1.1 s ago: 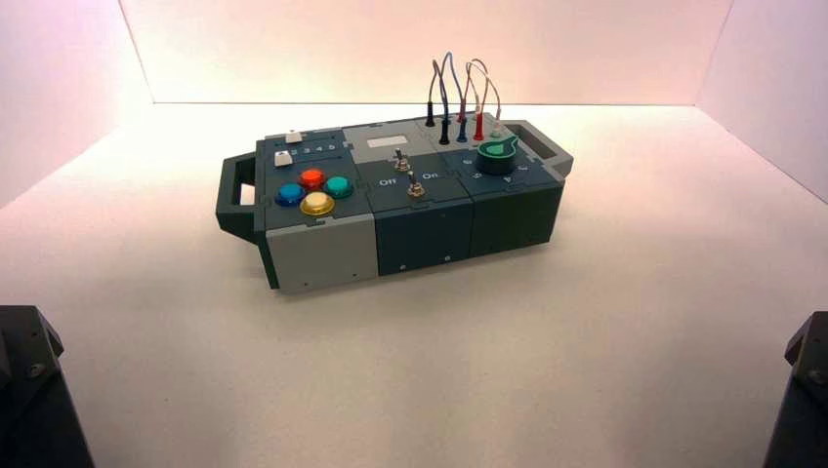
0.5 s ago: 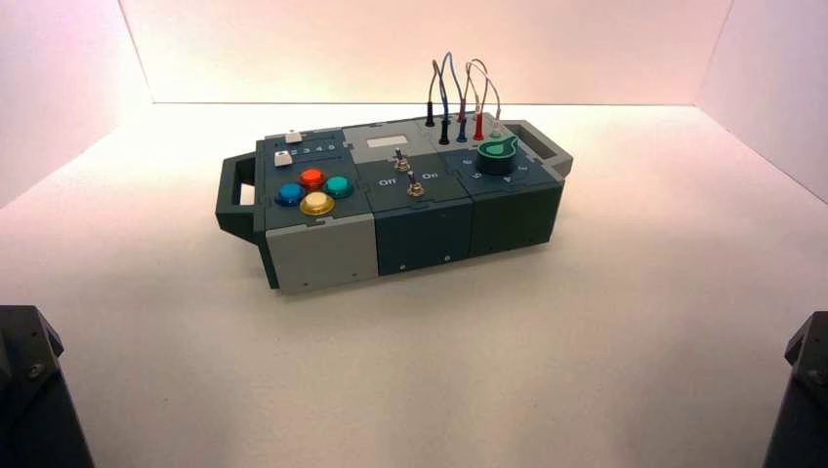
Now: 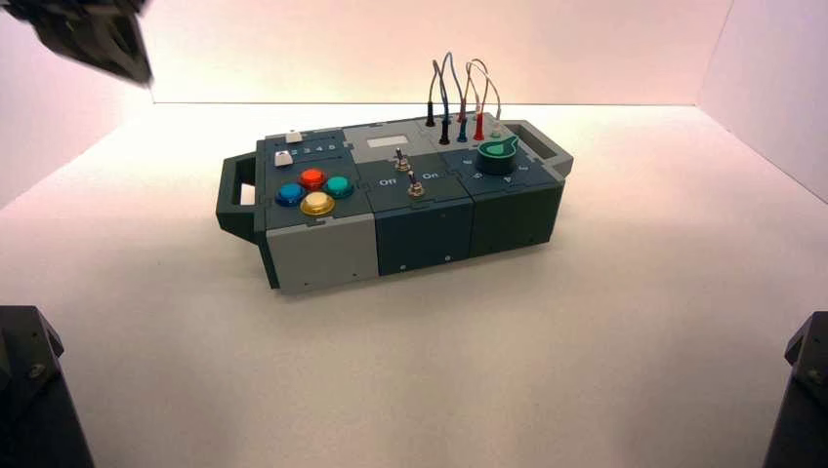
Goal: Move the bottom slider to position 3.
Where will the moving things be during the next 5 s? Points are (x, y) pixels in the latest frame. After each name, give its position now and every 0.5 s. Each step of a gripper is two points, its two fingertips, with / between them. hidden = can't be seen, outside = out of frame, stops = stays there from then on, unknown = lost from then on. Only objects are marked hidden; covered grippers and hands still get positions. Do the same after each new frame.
white slider knob: (283, 159) (283, 159) (283, 159) (283, 159) (283, 159) (283, 159) (285, 159) (290, 158) (298, 156) (302, 155) (306, 155)
robot's left gripper: (142, 78)/(142, 78) (199, 95)/(199, 95) (236, 115)/(236, 115) (247, 140)/(247, 140) (259, 144)/(259, 144) (264, 150)/(264, 150) (270, 153)/(270, 153) (278, 151)/(278, 151) (285, 152)/(285, 152) (290, 152)/(290, 152) (292, 152)/(292, 152)

